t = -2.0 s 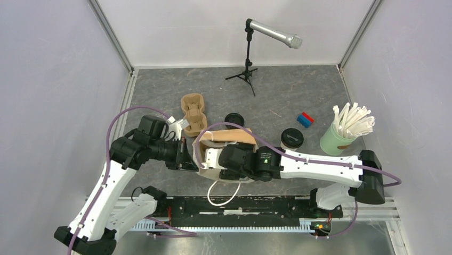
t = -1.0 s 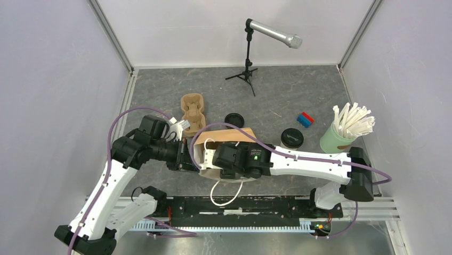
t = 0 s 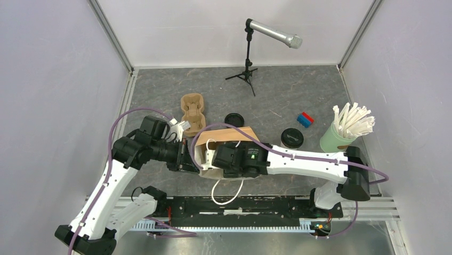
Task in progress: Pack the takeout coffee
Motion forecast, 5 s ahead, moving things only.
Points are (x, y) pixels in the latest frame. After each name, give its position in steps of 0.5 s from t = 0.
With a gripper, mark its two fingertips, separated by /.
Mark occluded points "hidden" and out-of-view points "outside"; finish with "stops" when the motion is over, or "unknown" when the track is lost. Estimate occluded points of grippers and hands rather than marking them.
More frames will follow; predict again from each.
brown paper bag: (227, 153) (233, 150) (232, 149) (231, 149) (230, 147) (231, 145) (234, 145) (234, 145) (235, 145) stops
robot's left gripper: (199, 171)/(199, 171) (199, 172)/(199, 172) (197, 164)/(204, 163) (196, 155)/(205, 153) (196, 159)/(203, 157) (203, 156)/(203, 156) (205, 158)/(205, 158) (205, 159)/(205, 159) (206, 159)/(206, 159) (207, 159)/(207, 159) (207, 164)/(207, 164)
robot's right gripper: (246, 164)/(247, 145) (251, 159)/(253, 141) (248, 160)/(251, 142) (246, 160)/(249, 142) (246, 161)/(249, 143) (241, 157)/(244, 139) (244, 154)/(245, 136) (247, 153)/(249, 135) (253, 150)/(254, 132) (251, 151)/(252, 133) (255, 153)/(256, 136)

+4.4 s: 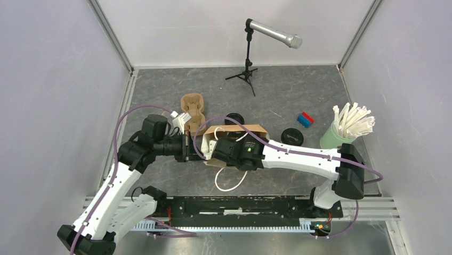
robot's left gripper: (207, 159)/(207, 159) (207, 163)/(207, 163) (208, 163)/(208, 163) (208, 163)/(208, 163) (209, 162)/(209, 162) (205, 162)/(208, 162) (207, 148)/(214, 148) (212, 147)/(212, 147) (212, 153)/(212, 153) (215, 153)/(215, 153) (216, 157)/(216, 157)
robot's right gripper: (252, 151)/(252, 133) (254, 153)/(255, 135) (255, 152)/(257, 135) (257, 152)/(258, 134) (259, 150)/(260, 132) (260, 153)/(263, 136) (260, 153)/(263, 136) (261, 155)/(264, 137) (262, 154)/(265, 136) stops

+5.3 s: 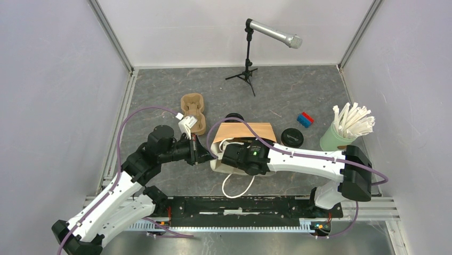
robot's left gripper: (216, 156)/(216, 156) (216, 157)/(216, 157) (214, 155)/(214, 155) (213, 155)/(213, 155) (212, 154)/(212, 154) (213, 155)/(213, 155) (215, 153)/(215, 153) (215, 149)/(215, 149) (213, 153)/(213, 153) (209, 153)/(209, 153) (207, 144)/(207, 144)
robot's right gripper: (266, 154)/(268, 137) (266, 152)/(268, 135) (265, 151)/(267, 134) (263, 147)/(265, 129) (266, 152)/(268, 134) (265, 153)/(267, 136) (263, 153)/(265, 135) (262, 152)/(265, 133) (250, 156)/(253, 138) (235, 151)/(239, 131) (239, 148)/(247, 127)

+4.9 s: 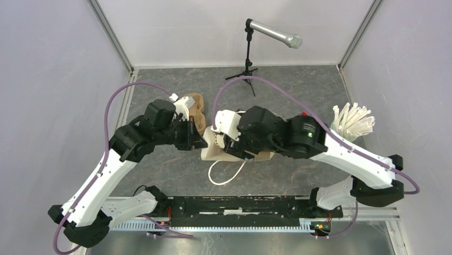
brown paper bag: (238, 144) (238, 146) (236, 151) (236, 153) (236, 151) (237, 149) (228, 152) (219, 155) (212, 157) stops
white coffee cup with black lid: (227, 141) (234, 144) (228, 153) (229, 151) (228, 148) (226, 145) (239, 129) (253, 113) (260, 117) (262, 140) (265, 152)
robot's left gripper: (207, 145)/(207, 145) (207, 147)/(207, 147) (205, 150)/(205, 150) (205, 150)/(205, 150) (207, 143)/(207, 143) (208, 140)/(208, 140) (201, 145)/(201, 145) (188, 153)/(188, 153) (179, 157)/(179, 157) stops
robot's right gripper: (237, 149)/(244, 128) (246, 155)/(255, 134) (239, 163)/(245, 142) (241, 158)/(250, 138) (238, 166)/(244, 146) (235, 156)/(242, 135) (243, 140)/(255, 118) (268, 112)/(289, 99) (263, 120)/(282, 110) (259, 142)/(275, 133) (262, 152)/(275, 142)

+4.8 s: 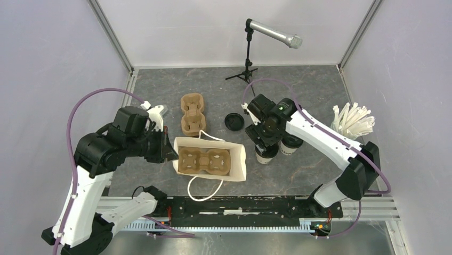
robot's right gripper: (262, 151)/(276, 141) (259, 151)/(273, 141) (260, 149)/(277, 137) (258, 147)/(275, 135) (257, 147)/(273, 135) (255, 140)/(272, 128) (255, 143)/(272, 131) (254, 143)/(271, 131) (256, 148)/(271, 136) stops

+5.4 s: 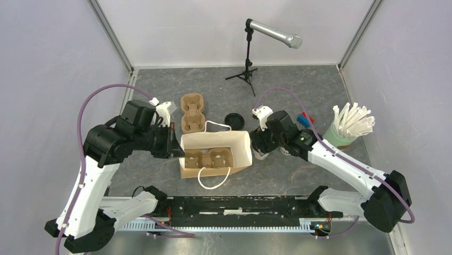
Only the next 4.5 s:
brown paper bag: (215, 154) (215, 154) (215, 155) (216, 155) (219, 153) (223, 152) (226, 152) (227, 152) (236, 151) (240, 151)
white coffee cup with black lid: (261, 147) (261, 147) (261, 147) (263, 140) (264, 104) (251, 116) (245, 124) (241, 130) (236, 141) (238, 139)
cardboard cup carrier: (208, 159) (208, 159) (208, 159) (209, 159) (212, 159) (217, 158) (220, 158) (222, 158) (230, 157) (234, 156)
robot's left gripper: (185, 154)/(185, 154) (185, 154)/(185, 154) (185, 154)/(185, 154) (185, 154)/(185, 154) (190, 152)/(190, 152) (194, 152)/(194, 152) (196, 152)/(196, 152) (198, 151)/(198, 151) (208, 148)/(208, 148) (211, 146)/(211, 146)
robot's right gripper: (256, 146)/(271, 135) (256, 145)/(269, 135) (256, 145)/(270, 135) (259, 143)/(272, 133) (263, 105)/(279, 91) (257, 121)/(267, 100) (255, 134)/(261, 111) (252, 135)/(255, 111) (243, 148)/(245, 125) (243, 144)/(247, 121)

